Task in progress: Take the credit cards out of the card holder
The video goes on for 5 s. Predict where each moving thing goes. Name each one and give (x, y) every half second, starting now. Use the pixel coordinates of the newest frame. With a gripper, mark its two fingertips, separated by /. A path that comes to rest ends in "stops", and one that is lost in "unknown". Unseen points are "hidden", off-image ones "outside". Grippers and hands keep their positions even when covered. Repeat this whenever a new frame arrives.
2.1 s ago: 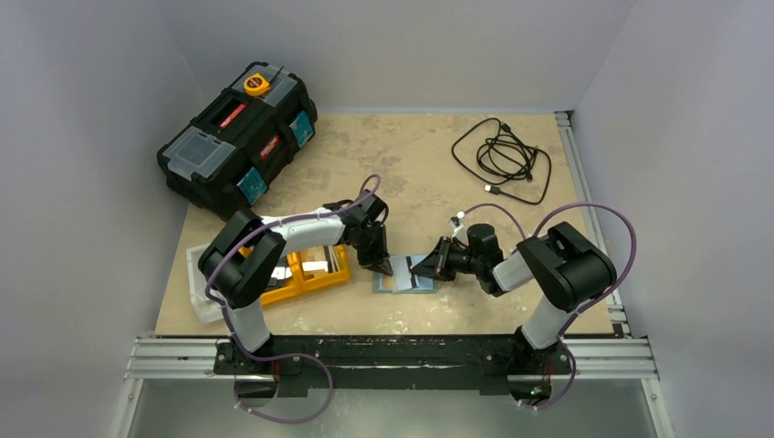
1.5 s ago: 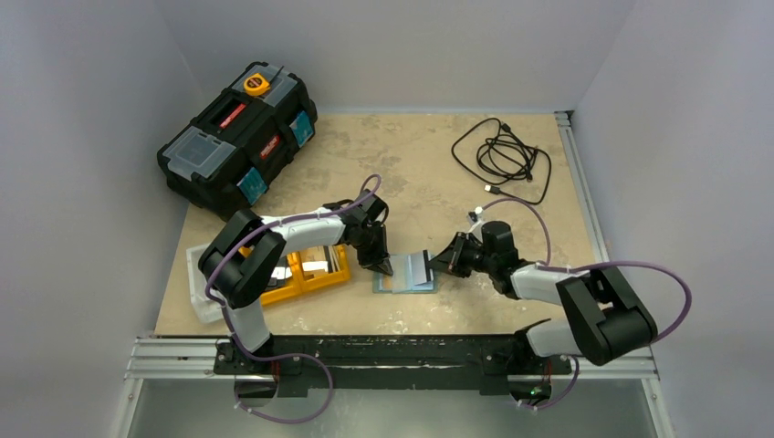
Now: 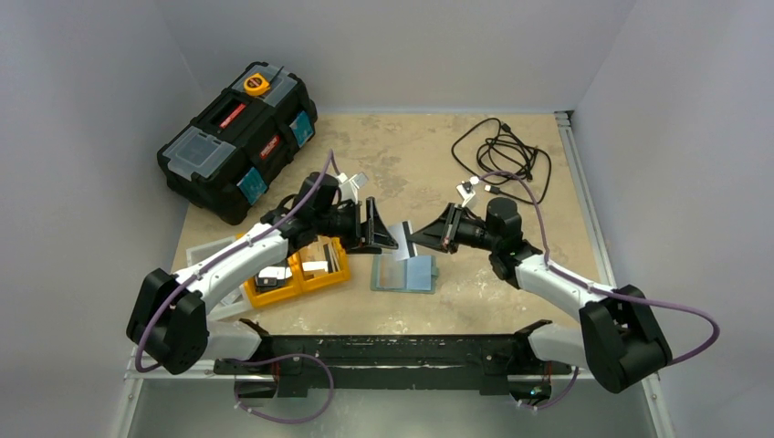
white card with black stripe: (403, 240) (396, 242) hidden hidden hidden hidden (224, 278) (221, 282) (221, 282) hidden hidden
robot's left gripper: (381, 250)/(397, 245) (391, 243)/(392, 243) (372, 249)/(372, 249) (262, 251)/(263, 251) (210, 261)/(211, 261) (209, 267)/(213, 267) (201, 268)/(226, 262) (271, 253)/(299, 246) (330, 253)/(354, 250) (351, 261)/(374, 257) (373, 270)/(386, 267)
robot's right gripper: (409, 237)/(410, 238) (400, 240)/(400, 240) (394, 230)/(410, 240) (393, 230)/(416, 236) (392, 238)/(417, 243) (392, 240)/(416, 244) (392, 240)/(416, 244) (384, 250)/(413, 251) (388, 265)/(408, 265) (399, 268)/(402, 268) (401, 268)/(402, 268)

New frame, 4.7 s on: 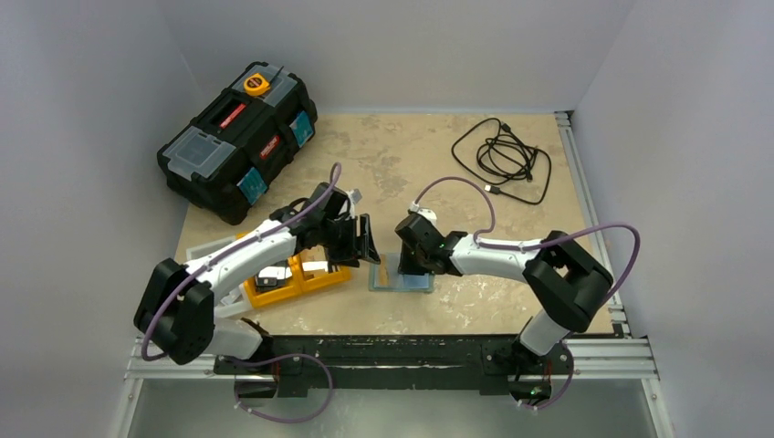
gold card: (383, 272) (383, 273) (383, 273) (388, 276) (392, 278) (395, 279) (395, 279) (395, 279) (398, 279) stops
robot's left gripper: (360, 264)/(379, 261) (381, 270)/(390, 268) (392, 273)/(393, 272) (400, 277)/(401, 277) (425, 272)/(432, 270) (422, 273)/(433, 271) (389, 261)/(395, 259) (386, 273)/(387, 273) (387, 277)/(388, 277) stops
robot's right gripper: (401, 269)/(402, 269) (401, 268)/(402, 268) (400, 267)/(404, 268) (408, 246)/(427, 248) (432, 238)/(453, 242) (438, 247)/(459, 251) (410, 258)/(426, 260) (399, 266)/(409, 268) (397, 271)/(407, 272) (396, 266)/(408, 269) (406, 268)/(414, 271)

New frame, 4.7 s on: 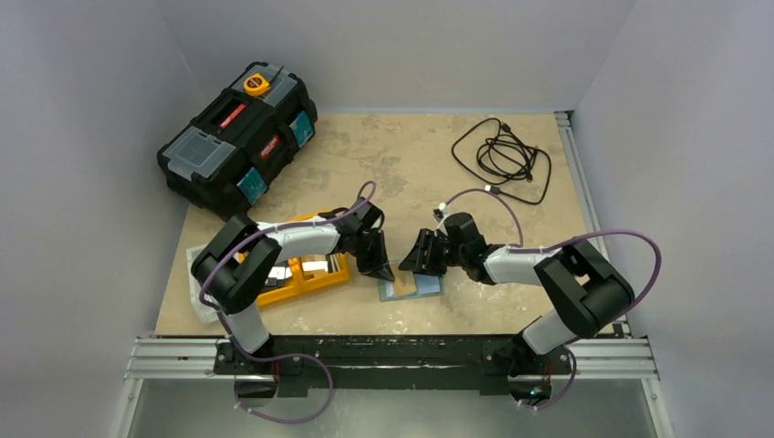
robot's right gripper: (400, 266)/(410, 269) (409, 271)/(414, 273) (410, 275)/(412, 276) (415, 274)/(415, 274) (419, 273)/(420, 274) stops

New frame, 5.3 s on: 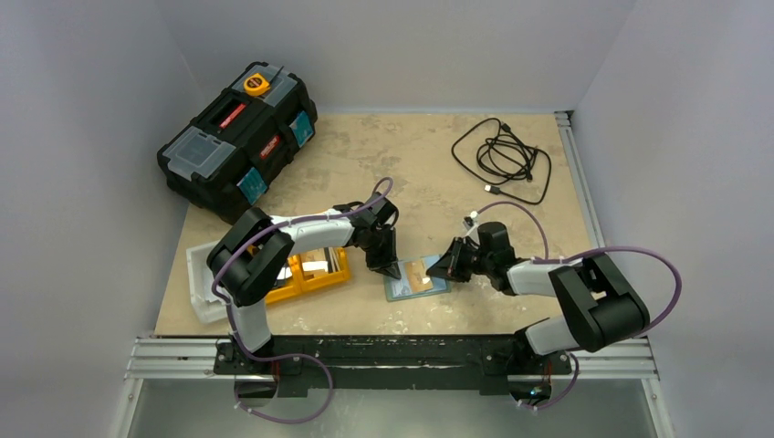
gold card: (418, 276) (418, 276) (424, 274) (431, 273) (433, 261) (416, 245) (386, 241) (356, 239) (315, 254) stops
robot's left gripper: (397, 276)/(398, 276) (397, 276)/(398, 276) (397, 276)/(398, 276) (397, 276)/(398, 276) (390, 272)/(396, 271) (374, 240)/(393, 236) (384, 244)/(389, 242) (361, 239)/(361, 239) (309, 247)/(310, 247) (300, 251)/(319, 248) (315, 240)/(337, 236)
robot's right gripper: (428, 271)/(429, 271) (423, 268)/(428, 271) (422, 271)/(424, 271) (434, 269)/(435, 269) (440, 256)/(441, 256) (425, 239)/(425, 239) (397, 236)/(397, 237) (394, 226)/(411, 235) (404, 235)/(428, 242) (402, 244)/(429, 248) (388, 264)/(412, 262)

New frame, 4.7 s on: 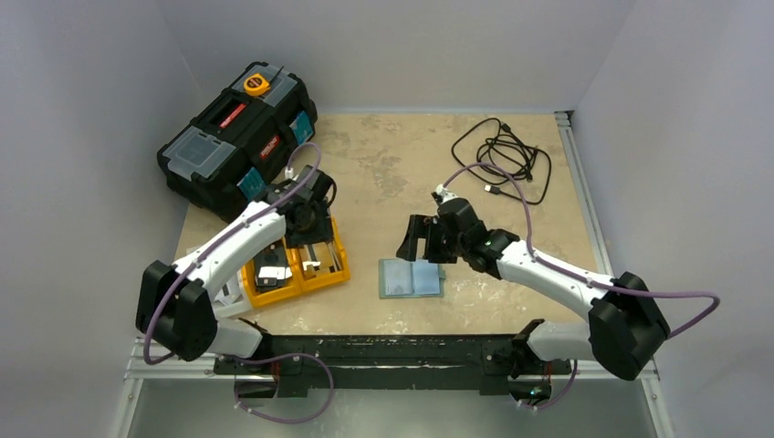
robot's left gripper: (304, 245)/(326, 241) (325, 241)/(346, 236) (345, 253)/(363, 250) (380, 269)/(391, 267) (398, 274)/(407, 272) (404, 279)/(408, 278) (402, 275)/(403, 275) (416, 271)/(417, 271) (431, 273)/(440, 272) (422, 263)/(436, 261) (391, 265)/(395, 264)
robot's right gripper: (398, 254)/(425, 255) (387, 272)/(411, 269) (404, 275)/(412, 274) (417, 274)/(419, 274) (415, 274)/(416, 275) (414, 275)/(415, 275) (412, 271)/(423, 272) (421, 251)/(443, 254) (436, 251)/(459, 256) (430, 249)/(450, 253) (415, 264)/(426, 266)

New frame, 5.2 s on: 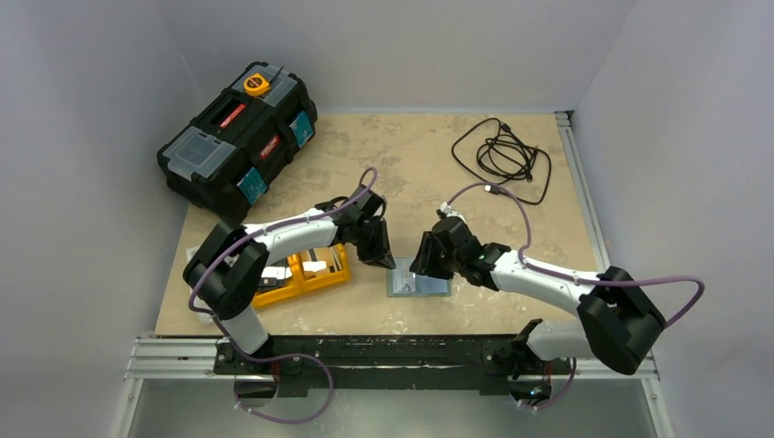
silver patterned card: (404, 277) (405, 276) (405, 276) (404, 278) (404, 278) (407, 278) (410, 278) (413, 277) (413, 277) (414, 273) (416, 264)
robot's right gripper: (411, 268)/(421, 270) (405, 272)/(417, 274) (401, 271)/(411, 273) (408, 274)/(416, 277) (411, 276)/(413, 277) (410, 277)/(412, 278) (416, 274)/(417, 274) (419, 273)/(423, 276) (415, 274)/(418, 275) (424, 272)/(425, 272) (433, 271)/(434, 271)

